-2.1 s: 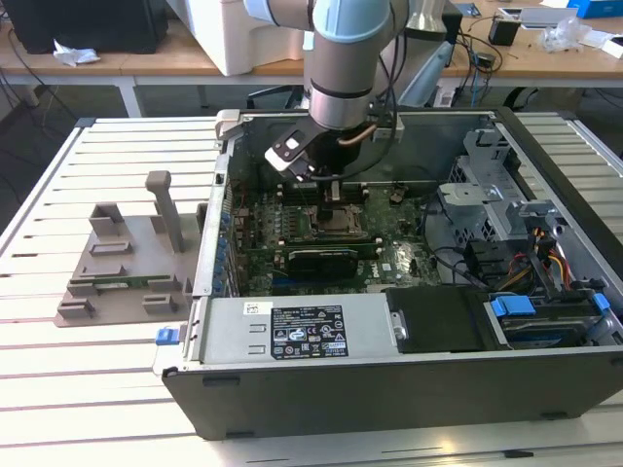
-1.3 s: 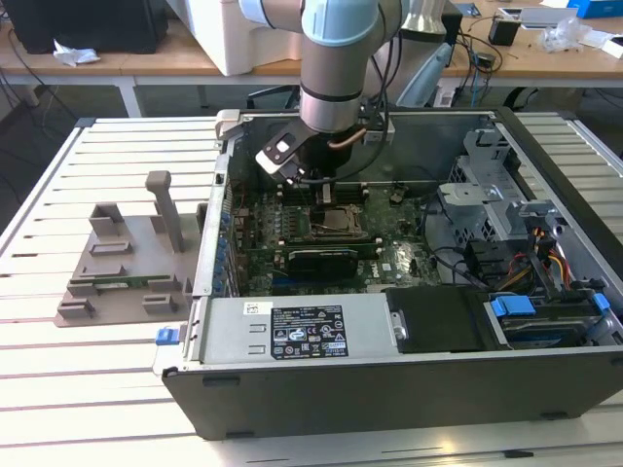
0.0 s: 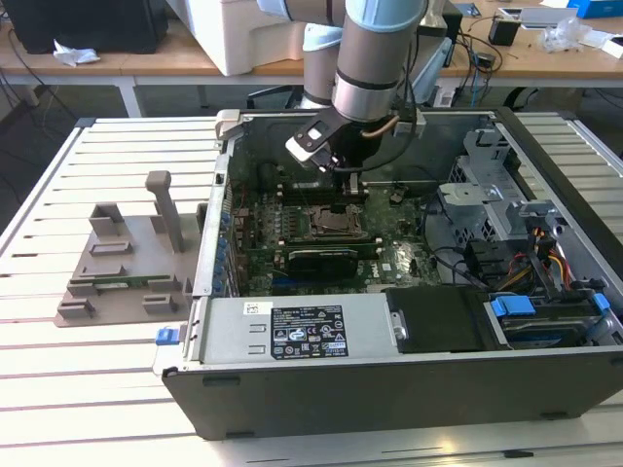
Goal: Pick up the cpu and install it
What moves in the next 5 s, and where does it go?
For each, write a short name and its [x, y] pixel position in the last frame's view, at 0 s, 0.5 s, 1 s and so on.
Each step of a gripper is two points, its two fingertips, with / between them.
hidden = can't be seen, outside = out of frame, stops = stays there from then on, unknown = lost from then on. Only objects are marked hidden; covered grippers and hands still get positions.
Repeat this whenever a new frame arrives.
gripper: [335, 211]/[335, 210] [337, 205]/[337, 204] [338, 193]/[338, 193] stops

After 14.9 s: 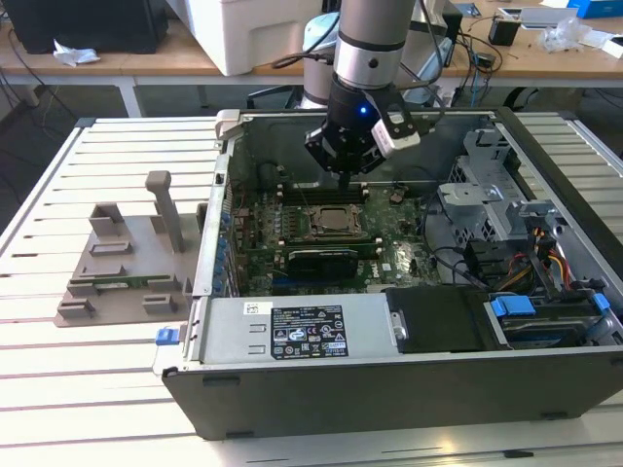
gripper: [341, 191]/[341, 191] [342, 191]/[341, 191] [349, 191]/[348, 191] [349, 191]/[349, 191] [344, 191]/[343, 191] [343, 183]/[343, 183] [333, 183]/[333, 183] [324, 184]/[324, 184] [313, 184]/[312, 184] [296, 184]/[296, 184] [287, 179]/[287, 179]

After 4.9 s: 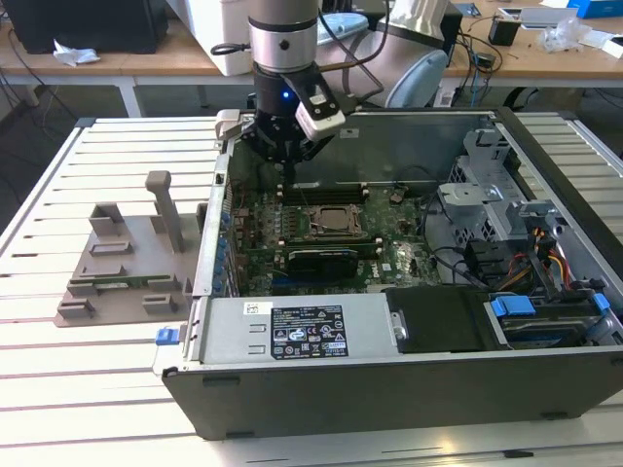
metal CPU socket lever: [302, 193] [302, 193] [302, 193] [303, 192] [306, 192] [310, 191] [320, 194] [329, 197] stops
gripper: [288, 180]/[288, 180] [285, 176]/[285, 176] [285, 177]/[285, 177] [286, 179]/[286, 179] [294, 179]/[293, 179] [301, 179]/[300, 179] [307, 185]/[307, 185] [307, 188]/[307, 188] stops

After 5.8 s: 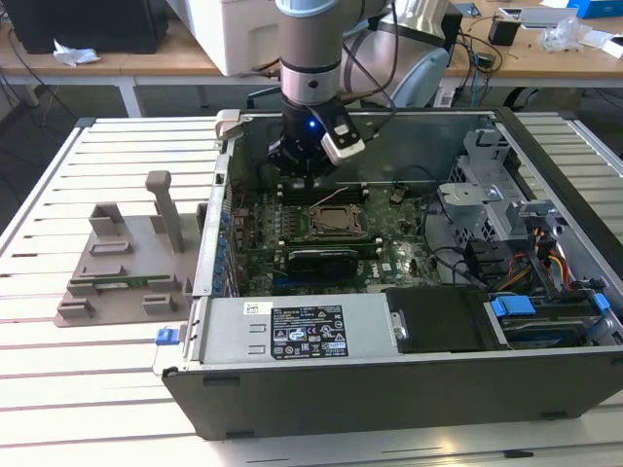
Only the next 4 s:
gripper: [308, 191]/[308, 192] [314, 192]/[314, 192] [315, 193]/[315, 193] [319, 194]/[319, 194] [323, 196]/[323, 196] [327, 197]/[327, 197] [331, 198]/[331, 198] [337, 200]/[337, 200] [340, 201]/[339, 201]

